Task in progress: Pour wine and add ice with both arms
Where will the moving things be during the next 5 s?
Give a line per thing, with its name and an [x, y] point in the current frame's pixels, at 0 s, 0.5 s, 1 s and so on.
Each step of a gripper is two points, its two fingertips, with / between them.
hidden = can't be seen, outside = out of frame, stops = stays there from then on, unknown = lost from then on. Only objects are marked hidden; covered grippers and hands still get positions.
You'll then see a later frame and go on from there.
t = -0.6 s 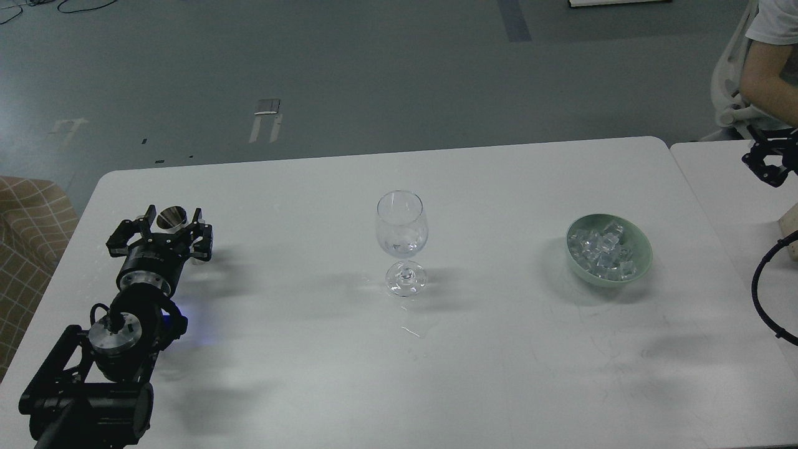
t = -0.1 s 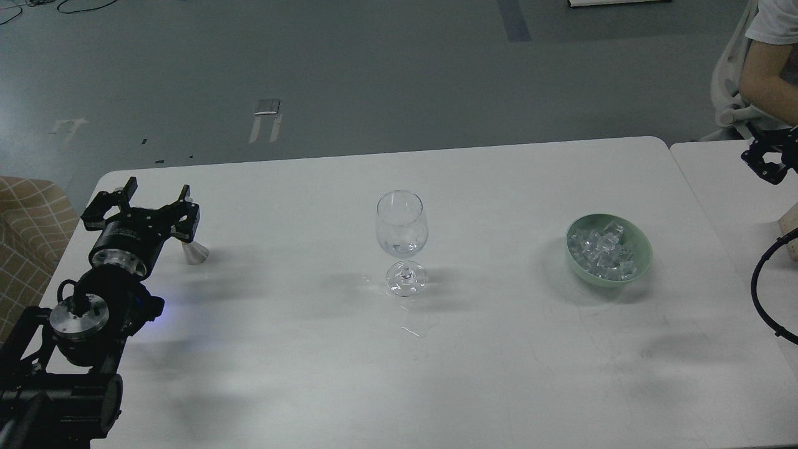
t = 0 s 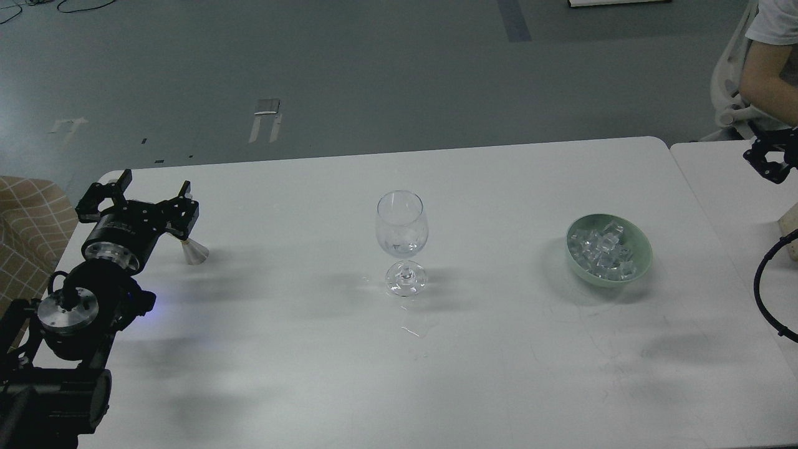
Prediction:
robot's left gripper: [122, 167]/[179, 179] [131, 60]/[190, 94] outside/[171, 40] [113, 8]/[177, 50] [133, 24]/[191, 66] [125, 37]/[183, 76] [123, 52]/[180, 91] [123, 50]/[180, 89] [123, 51]/[180, 89] [121, 52]/[179, 91] [126, 61]/[182, 99]
robot's right gripper: outside/[756, 123] outside/[761, 102] outside/[778, 71] outside/[763, 43] [705, 23]/[755, 42] [617, 147]/[662, 144] [575, 217]/[621, 212] [579, 232]/[612, 228] [586, 242]/[613, 238] [583, 250]/[612, 247] [579, 247]/[605, 243]

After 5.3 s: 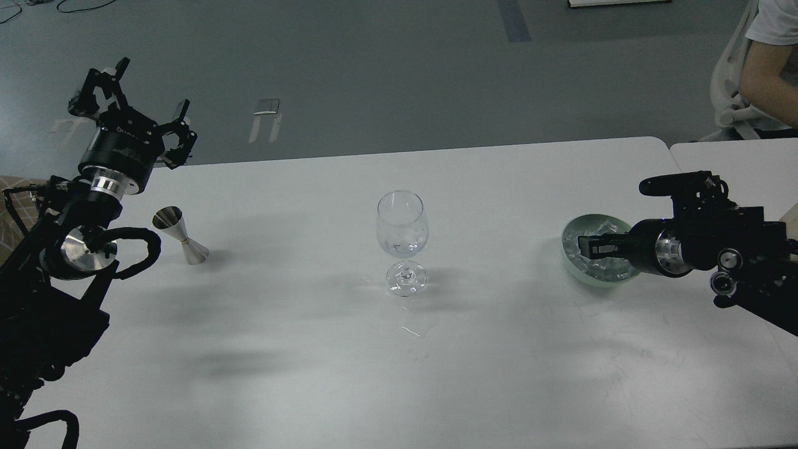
clear ice cube: [592, 239] [592, 238] [598, 236] [595, 173] [493, 138] [399, 162] [388, 177] [394, 209] [401, 243] stops
robot's right gripper: [581, 247]/[602, 245] [584, 247]/[598, 245] [591, 243]/[605, 242] [586, 176]/[601, 176] [474, 144]/[489, 142] [382, 175]/[398, 170] [376, 189]/[395, 183] [377, 189]/[404, 181] [358, 121]/[411, 119] outside outside

